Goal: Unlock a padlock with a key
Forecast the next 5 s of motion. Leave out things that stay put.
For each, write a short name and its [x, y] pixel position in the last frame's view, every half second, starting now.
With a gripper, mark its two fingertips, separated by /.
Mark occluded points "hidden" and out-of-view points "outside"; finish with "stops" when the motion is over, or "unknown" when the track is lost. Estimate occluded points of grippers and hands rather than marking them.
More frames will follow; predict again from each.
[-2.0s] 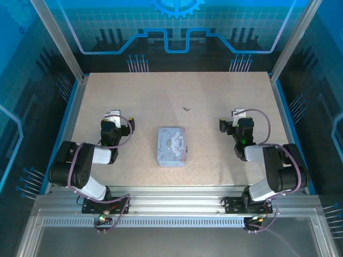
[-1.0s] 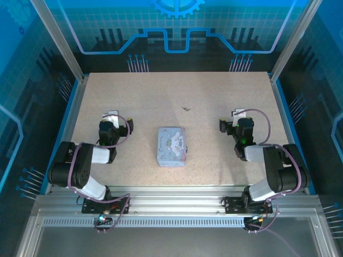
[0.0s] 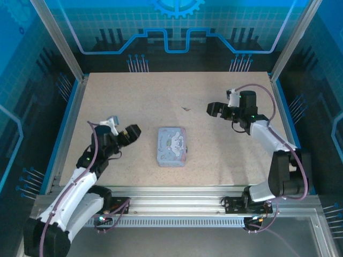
light blue cartoon tin box: [172, 147] [172, 147] [172, 147] [173, 146] [174, 146] [174, 146] [174, 146] [175, 144] [178, 140] [173, 136] [168, 131]
small blue padlock: [186, 149] [186, 149] [186, 149] [186, 152] [186, 154] [186, 154] [186, 155] [186, 154] [185, 152] [177, 148] [169, 145]
robot's left gripper: [124, 131]/[136, 126] [148, 162]/[160, 160] [160, 165]/[172, 164] [157, 155]/[169, 152] [151, 144]/[163, 140] [157, 135]/[168, 131] [149, 151]/[161, 147] [158, 157]/[168, 154] [160, 143]/[166, 140] [150, 129]/[157, 126] [147, 126]/[154, 122]
robot's right gripper: [208, 106]/[220, 109] [183, 117]/[194, 118] [171, 121]/[179, 121] [171, 126]/[179, 126] [180, 131]/[186, 131] [182, 132]/[189, 133] [183, 130]/[191, 131] [183, 128]/[189, 128] [189, 130]/[194, 130] [182, 131]/[188, 131] [178, 130]/[185, 130]

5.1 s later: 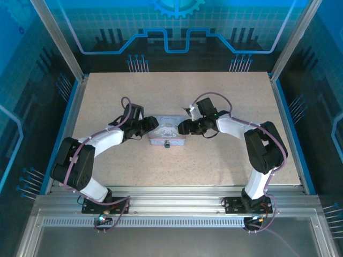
small silver keys on a ring: [186, 109] [186, 109] [186, 109] [186, 109] [186, 109] [186, 109] [186, 110] hidden [190, 115] [186, 120] [185, 119]
robot's left gripper: [147, 126]/[155, 122] [146, 126]/[154, 122] [148, 135]/[158, 131] [151, 139]/[162, 136] [150, 142]/[161, 139] [149, 144]/[160, 141] [149, 144]/[160, 140] [151, 130]/[163, 126] [161, 112]/[172, 109] [176, 107]/[180, 107] [181, 112]/[183, 112]
robot's right gripper: [178, 130]/[186, 130] [185, 121]/[194, 122] [189, 104]/[196, 105] [185, 103]/[192, 103] [184, 106]/[190, 106] [186, 108]/[188, 108] [190, 109]/[190, 109] [196, 101]/[196, 101] [190, 113]/[191, 113] [186, 117]/[186, 117] [184, 114]/[184, 114]

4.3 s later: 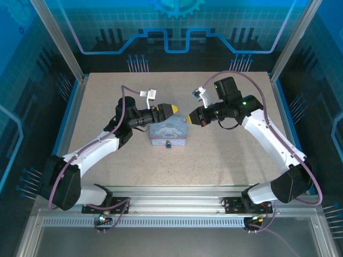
small silver keys on a ring: [186, 120] [185, 120] [184, 119] [184, 118] [184, 118] [186, 119] [186, 120] [185, 120] [184, 122] [180, 131] [180, 130]
robot's left gripper: [170, 107]/[177, 105] [179, 110]/[182, 110] [182, 112]/[183, 112] [182, 112]/[184, 113] [184, 114]/[186, 115] [185, 115]/[185, 115] [184, 117]/[184, 117] [183, 119]/[183, 119] [179, 120]/[179, 121] [176, 131]/[176, 131] [178, 129]/[178, 129]
robot's right gripper: [187, 117]/[187, 117] [184, 115]/[184, 115] [183, 114]/[184, 114] [184, 114]/[184, 114] [184, 115]/[184, 115] [186, 114]/[186, 114] [187, 114]/[187, 114] [188, 116]/[188, 116] [193, 123]/[198, 123] [187, 121]/[190, 121] [181, 127]/[183, 125]

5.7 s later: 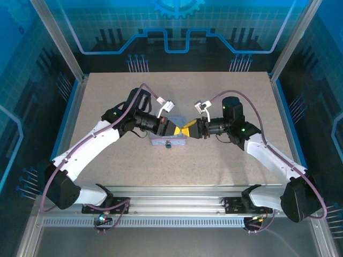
small silver keys on a ring: [181, 131] [182, 131] [182, 131] [183, 130] [184, 128] [185, 120] [184, 117] [182, 116] [183, 119] stops
robot's left gripper: [178, 129]/[179, 130] [180, 130]/[180, 131] [180, 131]/[180, 131] [179, 129]/[181, 131] [171, 123]/[176, 125] [168, 117]/[175, 117] [177, 110]/[181, 109] [179, 108]/[180, 108] [180, 111]/[180, 111] stops
robot's right gripper: [182, 129]/[183, 128] [182, 130]/[183, 128] [184, 128]/[184, 128] [185, 128]/[185, 128] [187, 124]/[187, 124] [189, 116]/[189, 116] [185, 113]/[186, 113] [185, 112]/[185, 112] [186, 114]/[189, 113] [188, 115]/[191, 115] [185, 118]/[187, 117]

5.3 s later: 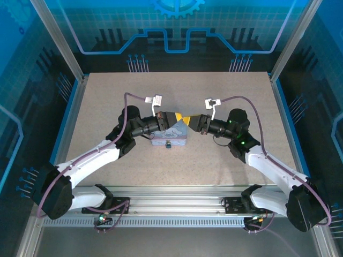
light blue cartoon tin box: [168, 131] [168, 131] [168, 131] [169, 130] [170, 130] [171, 129] [175, 128] [177, 127] [177, 127] [178, 127] [180, 126]
small blue padlock: [168, 145] [168, 145] [168, 145] [169, 144] [169, 144] [170, 144] [174, 142] [177, 141] [177, 141] [180, 141] [183, 140]
small silver keys on a ring: [183, 119] [183, 119] [183, 119] [190, 124] [197, 129] [203, 132] [202, 122] [202, 112] [198, 109] hidden hidden
robot's left gripper: [180, 112]/[180, 112] [180, 111]/[180, 111] [180, 112]/[181, 112] [160, 118]/[168, 116] [144, 135]/[157, 131] [152, 132]/[164, 129] [156, 129]/[170, 125] [157, 137]/[172, 136] [167, 143]/[182, 146] [174, 139]/[189, 143] [181, 140]/[190, 142]
robot's right gripper: [185, 117]/[186, 116] [183, 117]/[184, 117] [185, 117]/[185, 117] [197, 118]/[197, 118] [202, 126]/[202, 126] [204, 131]/[204, 131] [206, 126]/[206, 126] [203, 110]/[203, 110] [200, 107]/[200, 107] [199, 109]/[200, 109] [199, 110]/[199, 110]

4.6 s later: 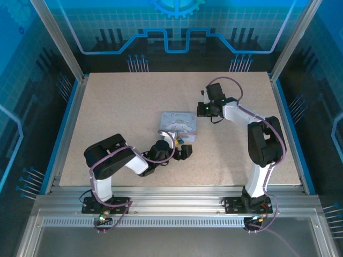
robot's left gripper: [176, 139]/[190, 143] [181, 139]/[190, 142] [184, 139]/[193, 140] [185, 138]/[192, 139] [186, 137]/[194, 138] [183, 139]/[186, 139] [182, 139]/[187, 139] [184, 137]/[190, 137] [182, 138]/[186, 138] [182, 138]/[185, 138] [181, 136]/[187, 136]
robot's right gripper: [199, 109]/[199, 109] [199, 110]/[199, 110] [198, 110]/[199, 110] [198, 110]/[198, 110] [198, 111]/[198, 111] [198, 113]/[198, 113] [198, 113]/[198, 113] [197, 114]/[197, 114] [197, 114]/[197, 114] [197, 115]/[197, 115] [195, 117]/[196, 117]

